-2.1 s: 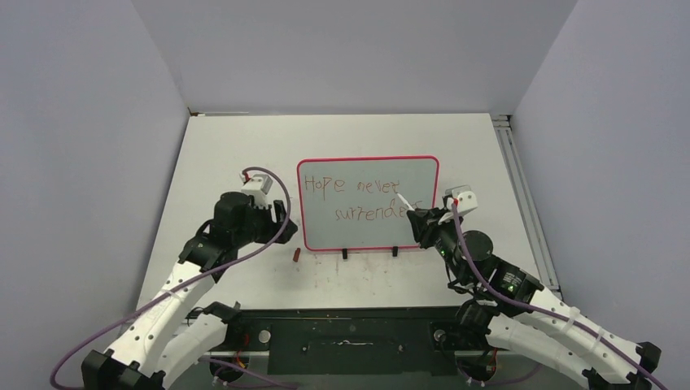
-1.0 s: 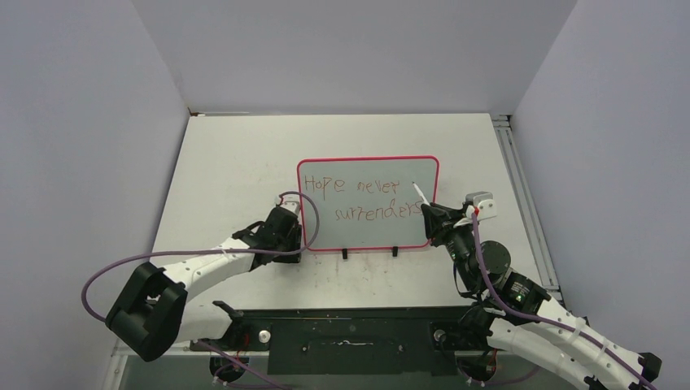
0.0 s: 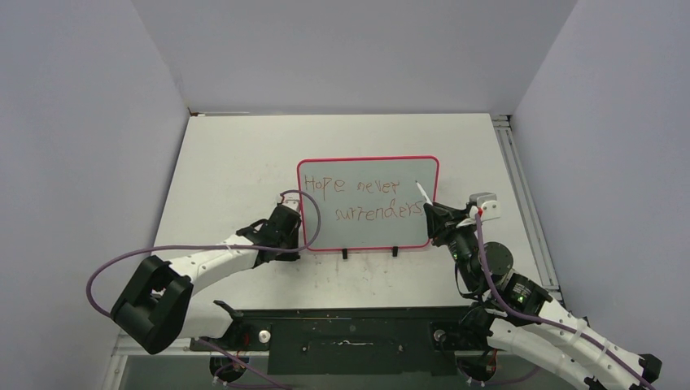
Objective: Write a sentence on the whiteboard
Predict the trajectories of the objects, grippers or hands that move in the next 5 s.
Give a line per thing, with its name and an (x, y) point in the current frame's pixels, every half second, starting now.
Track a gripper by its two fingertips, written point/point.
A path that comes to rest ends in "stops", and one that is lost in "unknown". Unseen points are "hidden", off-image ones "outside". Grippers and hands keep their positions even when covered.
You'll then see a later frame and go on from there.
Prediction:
white marker pen: (430, 204) (430, 204) (430, 204) (433, 203) (433, 203) (428, 203) (407, 204) (384, 208) (378, 216) (369, 233) (363, 242)
red marker cap: hidden hidden hidden hidden hidden hidden hidden (309, 230) (327, 249) (329, 252) (331, 253)
robot's left gripper: (293, 253)/(296, 253) (289, 252)/(292, 252) (288, 258)/(291, 258) (290, 257)/(293, 257) (289, 257)/(294, 257) (283, 260)/(287, 260) (280, 231)/(283, 231) (310, 232)/(313, 235) (325, 249)/(327, 253) (329, 253)/(330, 257) (329, 255)/(330, 258)
robot's right gripper: (426, 204)/(431, 203) (425, 204)/(431, 203) (427, 205)/(433, 204) (428, 204)/(433, 203) (429, 204)/(434, 203) (425, 205)/(431, 204) (399, 201)/(404, 199) (381, 208)/(384, 205) (380, 217)/(381, 215) (370, 239)/(370, 236) (367, 241)/(368, 239)

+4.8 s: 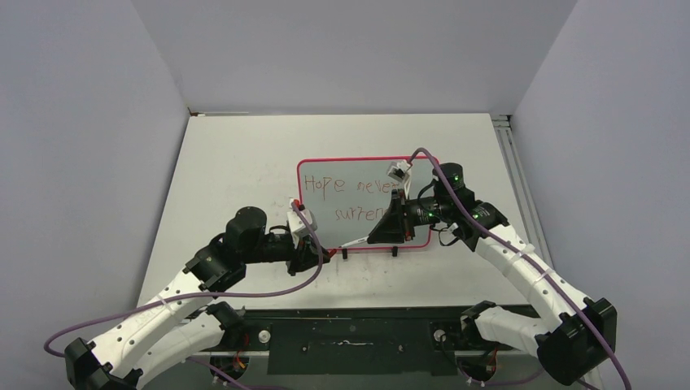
white marker pen: (364, 240) (361, 243) (358, 248) (355, 255) (352, 262) (348, 266) (344, 270) (341, 272) (349, 262) (359, 244) (364, 215)
red marker cap: (330, 253) (332, 253) (333, 259) (333, 267) (333, 273) (331, 278) (329, 285) (327, 288) (333, 275) (340, 251) (342, 215)
robot's left gripper: (329, 254)/(330, 258) (330, 255)/(331, 259) (331, 258)/(332, 261) (332, 265)/(333, 269) (333, 272)/(333, 276) (331, 276)/(332, 280) (329, 284)/(330, 288) (329, 285)/(330, 289) (327, 253)/(332, 265) (314, 213)/(331, 228) (315, 197)/(320, 201)
robot's right gripper: (368, 240)/(368, 238) (366, 243)/(366, 241) (363, 245)/(364, 243) (360, 254)/(360, 251) (352, 263)/(353, 261) (346, 265)/(346, 262) (339, 273)/(339, 270) (337, 276)/(338, 273) (351, 258)/(351, 256) (361, 237)/(363, 234) (368, 213)/(370, 211)

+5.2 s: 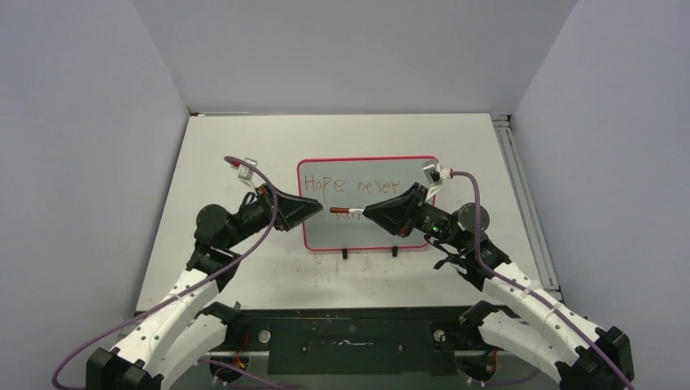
white marker pen: (362, 210) (359, 212) (357, 213) (356, 214) (355, 215) (354, 215) (353, 215) (349, 214) (348, 217) (351, 226) (354, 243)
red marker cap: (340, 210) (335, 212) (332, 213) (331, 214) (331, 216) (330, 217) (328, 216) (324, 215) (324, 218) (327, 228) (332, 245)
robot's left gripper: (318, 200)/(321, 203) (329, 210)/(332, 212) (334, 214)/(335, 215) (334, 212)/(335, 213) (334, 212)/(335, 213) (334, 212)/(334, 212) (332, 211)/(333, 212) (330, 209)/(330, 210) (328, 209)/(328, 211) (327, 210)/(328, 215) (286, 185)/(306, 196)
robot's right gripper: (365, 210)/(366, 207) (359, 211)/(360, 208) (357, 211)/(358, 208) (356, 213)/(357, 210) (355, 215)/(356, 212) (354, 215)/(355, 212) (353, 215)/(353, 212) (350, 214)/(350, 211) (346, 215)/(346, 211) (344, 220)/(344, 217) (354, 241)/(356, 238)

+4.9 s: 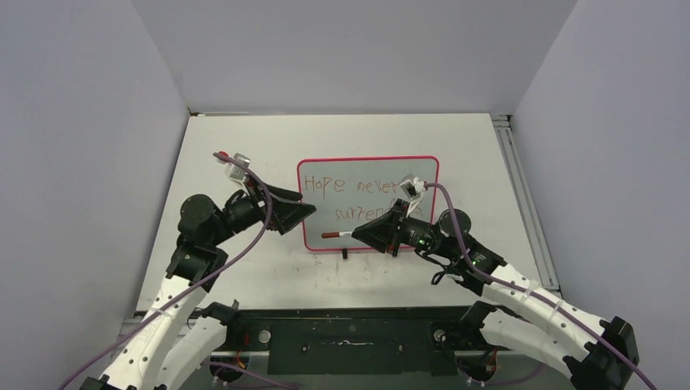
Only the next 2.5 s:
white marker pen: (353, 234) (358, 270) (362, 279) stops
red marker cap: (330, 235) (340, 273) (344, 274) stops
robot's left gripper: (301, 193)/(314, 205) (245, 187)/(278, 191) (237, 192)/(271, 194) (233, 192)/(267, 192) (221, 192)/(256, 188) (202, 190)/(237, 180)
robot's right gripper: (353, 233)/(355, 230) (355, 268)/(358, 266) (364, 275)/(371, 273) (363, 262)/(393, 253) (403, 177)/(436, 175) (465, 169)/(499, 179)

